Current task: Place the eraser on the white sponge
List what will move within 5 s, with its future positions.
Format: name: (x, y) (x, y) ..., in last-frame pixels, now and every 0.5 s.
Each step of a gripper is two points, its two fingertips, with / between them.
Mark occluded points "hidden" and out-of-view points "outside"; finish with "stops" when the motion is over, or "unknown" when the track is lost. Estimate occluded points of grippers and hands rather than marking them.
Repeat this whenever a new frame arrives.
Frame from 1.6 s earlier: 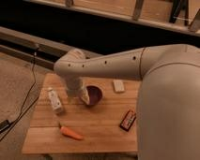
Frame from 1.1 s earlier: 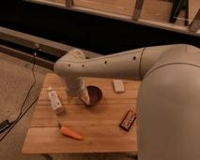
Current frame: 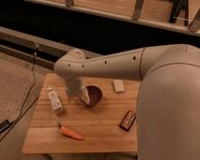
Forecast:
robot's right gripper: (70, 105)/(90, 103) (70, 105)/(90, 103) (70, 105)/(90, 103) (78, 101)/(97, 101) (90, 101)/(109, 103) (103, 106)/(121, 110) (114, 108)/(130, 116) (117, 110)/(133, 117) (118, 111)/(134, 118) (118, 113)/(134, 121) (122, 116)/(138, 125)

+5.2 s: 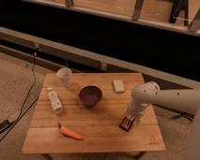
black and orange eraser: (129, 120) (129, 120) (129, 120) (129, 120) (128, 120) (127, 119) (126, 115) (125, 105) (127, 91) (131, 79) hidden
robot's right gripper: (123, 117)/(139, 126) (123, 118)/(139, 126) (123, 116)/(139, 124) (122, 116)/(138, 123) (125, 118)/(133, 122) (129, 119)/(130, 119) (129, 114)/(130, 114) (126, 104)/(128, 104) (129, 89)/(130, 89) (131, 78)/(133, 77) (126, 76)/(127, 76)

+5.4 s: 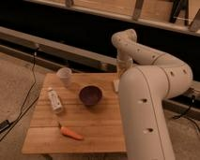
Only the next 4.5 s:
robot's right gripper: (125, 77)/(126, 77) (124, 79)/(125, 78) (123, 80)/(124, 80) (121, 82)/(122, 82) (119, 84)/(124, 83) (113, 84)/(129, 82) (112, 85)/(129, 82) (113, 84)/(129, 81) (111, 83)/(128, 80) (111, 84)/(128, 81)

